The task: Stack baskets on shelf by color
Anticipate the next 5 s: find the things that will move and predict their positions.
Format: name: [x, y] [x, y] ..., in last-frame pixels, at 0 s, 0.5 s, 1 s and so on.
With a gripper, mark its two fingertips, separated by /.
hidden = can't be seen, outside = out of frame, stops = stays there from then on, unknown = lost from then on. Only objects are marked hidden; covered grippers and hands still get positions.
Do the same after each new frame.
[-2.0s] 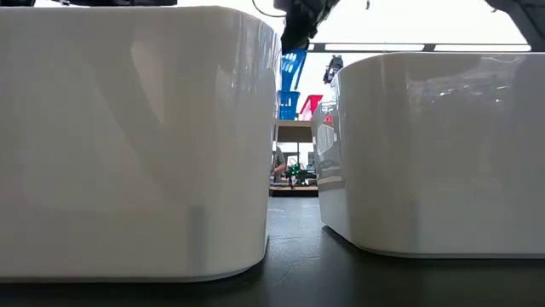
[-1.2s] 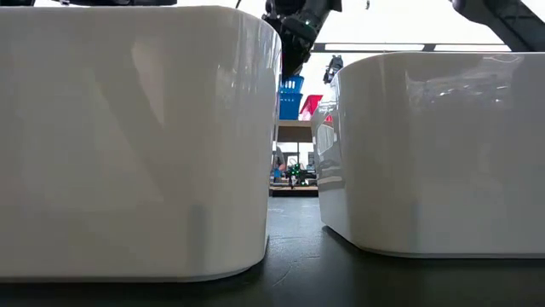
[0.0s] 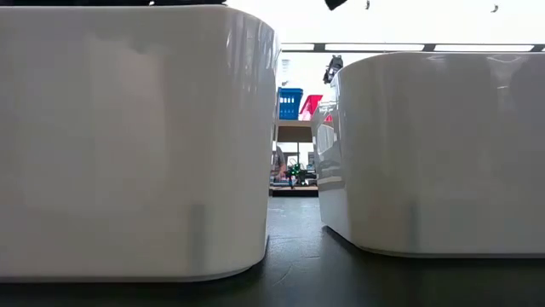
white bin with handle slots: [460, 153] [460, 153] [460, 153] [460, 153] [460, 153] [460, 153] [460, 153] [457, 154] [453, 154] [454, 125] [418, 28]
left gripper: [145, 55]/[187, 55] [138, 53]/[181, 53] [132, 51]/[175, 51] [143, 55]/[183, 55] [170, 64]/[204, 64] [196, 68]/[226, 68] [211, 72]/[240, 72] [213, 72]/[243, 72] [216, 72]/[245, 72] [217, 72]/[247, 72] [210, 83]/[240, 83]
right gripper: [330, 10]/[336, 7] [360, 23]/[369, 29] [390, 37]/[403, 52] [396, 58]/[413, 72] [413, 107]/[443, 115] [406, 43]/[460, 68] [450, 10]/[484, 35] [470, 47]/[494, 64] [490, 84]/[505, 92] [502, 78]/[511, 81] outside

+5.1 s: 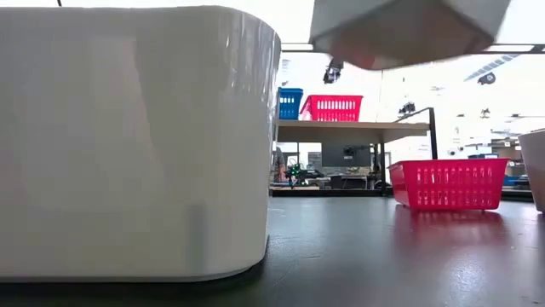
blue slotted basket: [284, 102] [284, 102] [284, 102] [284, 102] [280, 102] [272, 102] [264, 102] stops
blue slotted basket: [284, 106] [284, 106] [284, 106] [284, 106] [279, 106] [272, 106] [264, 106] stops
white bin with handle slots: [409, 7] [369, 8] [374, 72] [391, 94] [386, 93] [380, 96] [375, 98] stops
red slotted basket: [331, 108] [331, 108] [331, 108] [331, 108] [327, 108] [320, 108] [313, 107] stops
left gripper: [209, 85]/[238, 85] [206, 107]/[234, 107] [203, 136]/[226, 136] [203, 145]/[221, 145] [203, 145]/[221, 145] [203, 145]/[221, 145] [203, 145]/[221, 145] [197, 128]/[217, 128] [192, 111]/[213, 111] [162, 77]/[192, 77] [149, 68]/[179, 68]
right gripper: outside [382, 1]/[387, 2] [370, 61]/[374, 61] [384, 84]/[388, 84] [382, 84]/[387, 84] [368, 73]/[381, 85] [353, 62]/[376, 87] [356, 44]/[379, 52] [358, 25]/[381, 16] [330, 14]/[356, 21] [337, 32]/[362, 35]

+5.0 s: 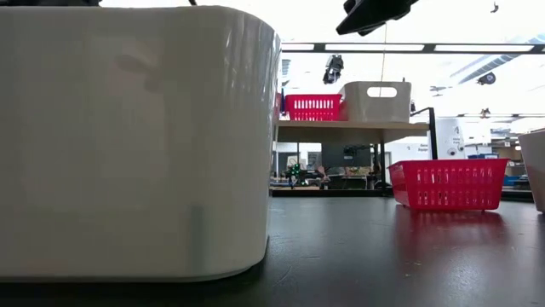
blue slotted basket: hidden hidden hidden hidden hidden [232, 26] [258, 86] [260, 88] stops
left gripper: [149, 68]/[179, 68] [157, 83]/[179, 83] [164, 99]/[179, 99] [175, 101]/[183, 101] [200, 50]/[206, 50] [225, 22]/[229, 22] [253, 81]/[257, 81] stops
right gripper: [337, 32]/[362, 35] [341, 28]/[359, 42] [346, 23]/[356, 49] [350, 20]/[356, 56] [354, 27]/[363, 63] [362, 32]/[374, 68] [385, 32]/[397, 64] [385, 30]/[396, 61] [386, 28]/[396, 59] [385, 26]/[395, 58] [384, 24]/[394, 57]

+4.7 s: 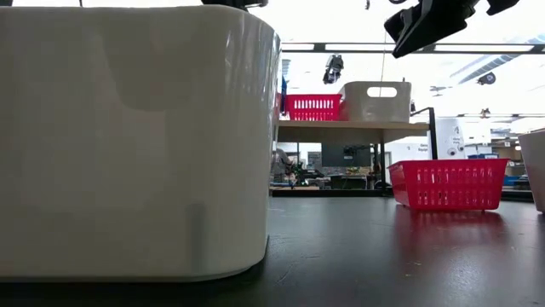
left gripper: [254, 82]/[259, 82] [255, 79]/[261, 79] [255, 78]/[261, 78] [253, 75]/[261, 75] [246, 74]/[264, 74] [248, 79]/[265, 79] [250, 84]/[266, 84] [253, 85]/[264, 85] stops

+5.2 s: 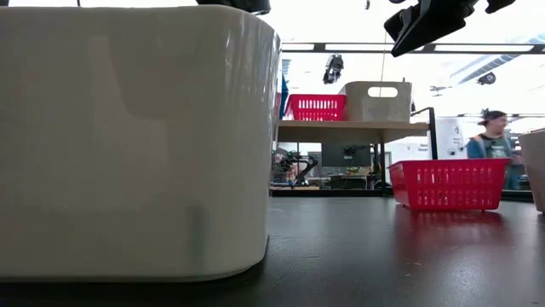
red slotted basket: [448, 184] [448, 184] [448, 184] [448, 184] [448, 184] [448, 184] [448, 184] [448, 184] [448, 184] [448, 184] [437, 182]
left gripper: [255, 85]/[261, 85] [256, 87]/[264, 87] [258, 88]/[267, 88] [260, 88]/[269, 88] [259, 87]/[269, 87] [255, 84]/[270, 84] [251, 81]/[270, 81] [224, 98]/[246, 98] [197, 116]/[222, 116] [183, 131]/[209, 131] [179, 136]/[204, 136]
right gripper: [384, 25]/[393, 56] [384, 25]/[393, 56] [384, 25]/[393, 56] [384, 25]/[393, 56] [384, 25]/[393, 56] [384, 25]/[393, 56] [384, 25]/[393, 56] [398, 62]/[406, 80] [412, 100]/[418, 104] [422, 132]/[433, 132] [424, 163]/[434, 162]

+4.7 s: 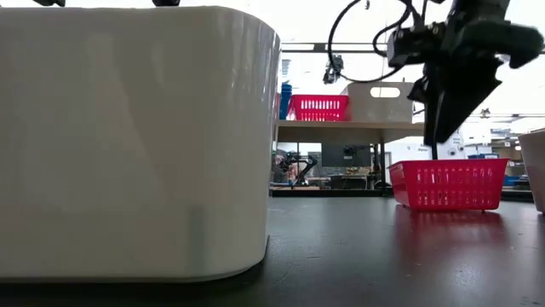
red slotted basket: [448, 184] [429, 181] [382, 90] [338, 33] [316, 54] [316, 83] [317, 91] [318, 102] stops
left gripper: [179, 136]/[204, 136] [179, 136]/[204, 136] [179, 136]/[204, 136] [179, 136]/[204, 136] [179, 136]/[204, 136] [179, 136]/[204, 136] [179, 136]/[204, 136] [179, 136]/[204, 136] [182, 130]/[208, 130] [187, 107]/[212, 107] [192, 85]/[220, 85]
right gripper: [426, 145]/[439, 143] [423, 175]/[430, 175] [386, 73]/[391, 73] [336, 12]/[341, 14] [305, 46]/[309, 47] [305, 81]/[308, 81] [306, 84]/[311, 82] [310, 59]/[321, 55] [299, 23]/[320, 19] [328, 8]/[336, 6] [352, 26]/[359, 23]

